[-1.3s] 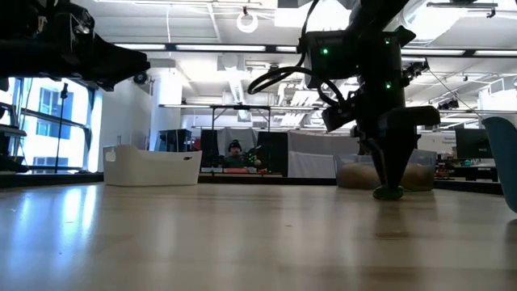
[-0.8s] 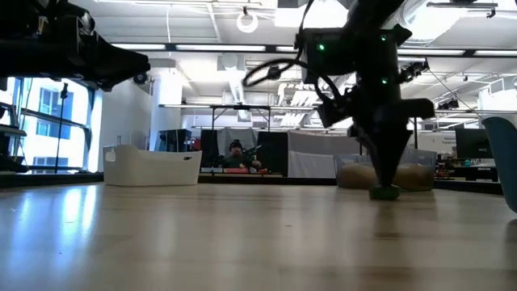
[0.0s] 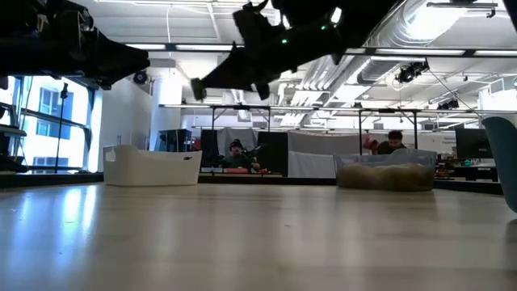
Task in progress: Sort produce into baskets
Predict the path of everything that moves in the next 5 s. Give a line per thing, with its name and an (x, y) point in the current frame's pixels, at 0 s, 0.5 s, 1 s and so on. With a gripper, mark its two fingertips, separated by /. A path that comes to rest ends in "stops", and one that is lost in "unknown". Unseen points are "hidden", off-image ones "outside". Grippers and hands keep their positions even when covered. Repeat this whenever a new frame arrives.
green cucumber piece: (198, 89) (171, 96) (160, 129) (162, 144) hidden hidden hidden hidden hidden hidden hidden
robot's left gripper: (150, 63)/(148, 56) (150, 60)/(148, 53) (149, 54)/(147, 46) (149, 54)/(147, 46) (149, 54)/(148, 46) (149, 54)/(148, 47) (149, 55)/(148, 48) (149, 55)/(148, 49) (149, 67)/(150, 63) (148, 73)/(148, 73) (139, 78)/(139, 78)
robot's right gripper: (205, 87)/(205, 87) (175, 92)/(175, 92) (162, 123)/(162, 123) (162, 139)/(163, 140) (160, 132)/(168, 135) (167, 124)/(167, 124) (222, 100)/(222, 100) (304, 78)/(304, 78) (363, 70)/(363, 70) (392, 67)/(392, 67) (394, 65)/(394, 65)

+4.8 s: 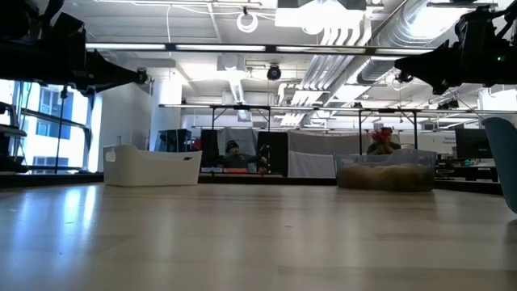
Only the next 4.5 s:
robot's right gripper: (394, 66)/(394, 66) (393, 90)/(393, 90) stops

